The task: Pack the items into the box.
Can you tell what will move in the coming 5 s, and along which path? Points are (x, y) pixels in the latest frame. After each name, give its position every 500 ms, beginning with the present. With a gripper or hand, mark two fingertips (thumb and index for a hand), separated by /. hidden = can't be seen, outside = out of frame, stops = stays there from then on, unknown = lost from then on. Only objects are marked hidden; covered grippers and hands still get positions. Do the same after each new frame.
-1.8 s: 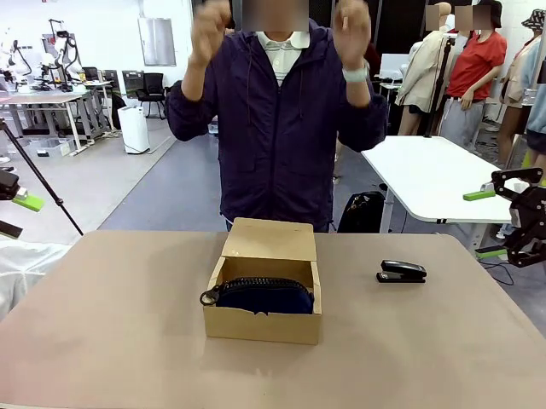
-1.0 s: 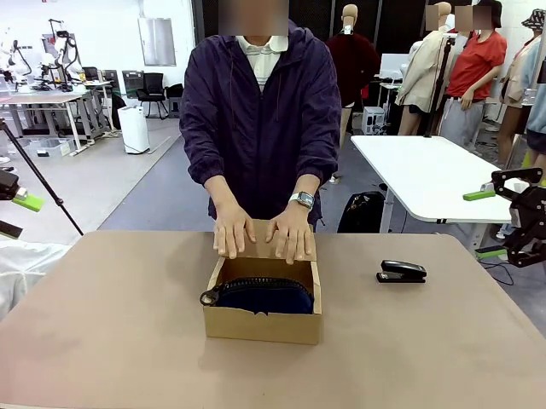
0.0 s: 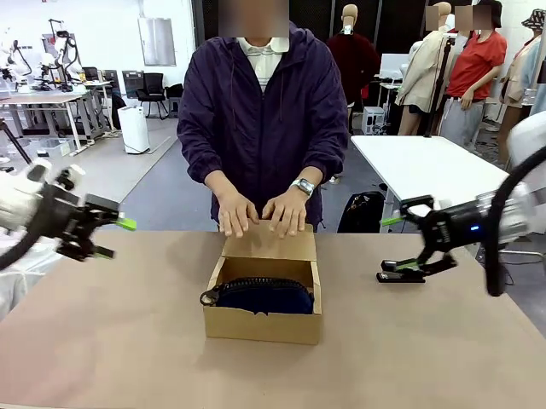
brown cardboard box with hinged lid: (264, 285) (264, 285) (264, 285) (264, 285) (264, 285) (264, 285) (264, 285) (264, 283) (264, 281) (264, 278) (264, 273)
hand on the left: (258, 223)/(247, 231) (258, 206)/(253, 212) (235, 220)/(230, 225) (225, 228)/(219, 234) (227, 228)/(221, 234) stops
hand on the right: (264, 217)/(271, 231) (279, 190)/(278, 201) (322, 213)/(324, 221) (342, 227)/(346, 234) stops
robot's left gripper: (136, 228)/(116, 254) (158, 230)/(140, 259) (186, 234)/(170, 263) (232, 224)/(222, 251) (229, 221)/(220, 246) (230, 222)/(221, 247) (236, 224)/(230, 249) (242, 225)/(239, 249) (244, 227)/(242, 244) (242, 221)/(242, 238) (236, 218)/(240, 234)
robot's right gripper: (395, 266)/(380, 226) (371, 271)/(357, 235) (366, 258)/(352, 225) (329, 260)/(314, 233) (324, 262)/(310, 236) (323, 263)/(310, 236) (317, 258)/(305, 232) (311, 250)/(303, 227) (307, 246)/(302, 231) (305, 236)/(301, 221) (306, 230)/(303, 216)

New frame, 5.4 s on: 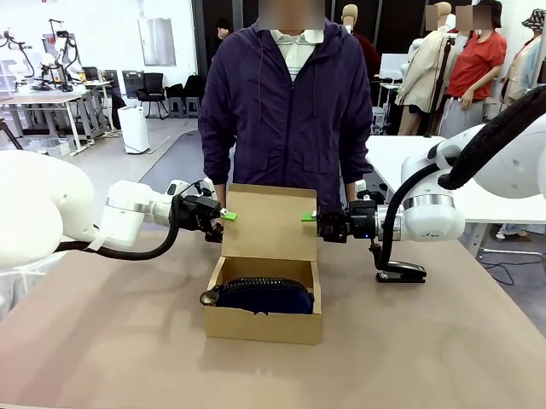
brown cardboard box with hinged lid: (264, 268) (264, 266) (264, 266) (264, 279) (262, 293) (262, 299) stops
robot's left gripper: (237, 219)/(241, 235) (234, 225)/(240, 235) (231, 239)/(240, 238) (219, 245)/(232, 240) (211, 257)/(227, 249) (203, 262)/(221, 254) (195, 261)/(219, 250) (162, 245)/(186, 234) (190, 250)/(210, 233) (230, 275)/(250, 256) (220, 292)/(242, 276)
robot's right gripper: (307, 230)/(304, 217) (301, 228)/(300, 219) (304, 228)/(304, 227) (306, 240)/(306, 244) (303, 255)/(305, 261) (303, 270)/(306, 278) (308, 267)/(313, 278) (344, 255)/(353, 265) (315, 239)/(319, 251) (295, 261)/(292, 279) (297, 267)/(291, 290)

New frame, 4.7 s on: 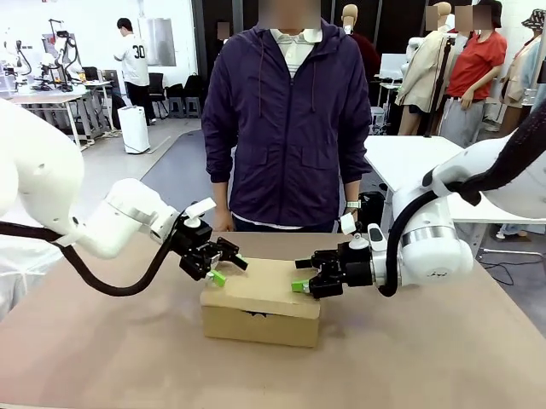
hand on the left: (233, 228)/(227, 235) (233, 228)/(227, 235) (233, 229)/(227, 235) (233, 228)/(228, 234) (236, 224)/(231, 230) (239, 220)/(234, 227) (228, 249)/(210, 261) (216, 283)/(197, 297) (215, 294)/(206, 305) (217, 300)/(213, 309) (215, 298)/(208, 314)
hand on the right: (343, 229)/(347, 236) (343, 228)/(347, 236) (343, 228)/(347, 236) (341, 227)/(345, 235) (331, 222)/(335, 230) (321, 218)/(324, 225) (308, 249)/(313, 267) (302, 288)/(308, 306) (303, 300)/(305, 313) (306, 306)/(307, 315) (313, 309)/(314, 323)
robot's left gripper: (228, 283)/(249, 265) (218, 292)/(240, 277) (211, 266)/(233, 252) (176, 207)/(194, 222) (115, 205)/(118, 234) (91, 206)/(93, 238) stops
robot's right gripper: (296, 265)/(292, 284) (297, 264)/(290, 287) (297, 245)/(291, 258) (342, 237)/(340, 219) (431, 234)/(431, 202) (452, 237)/(451, 203) stops

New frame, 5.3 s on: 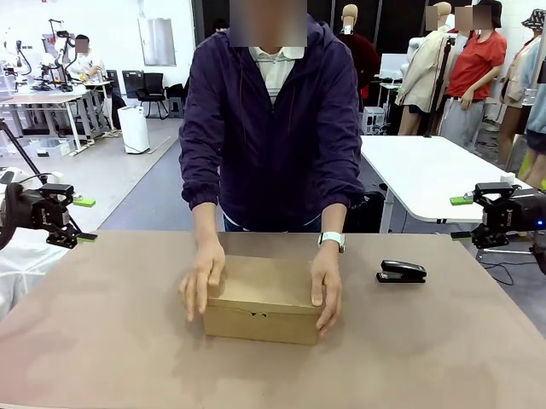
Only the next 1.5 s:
hand on the left: (213, 284)/(202, 313) (212, 200)/(210, 219) (221, 231)/(215, 238) (213, 230)/(208, 237)
hand on the right: (317, 304)/(318, 328) (327, 223)/(340, 238) (320, 232)/(324, 239) (324, 232)/(329, 239)

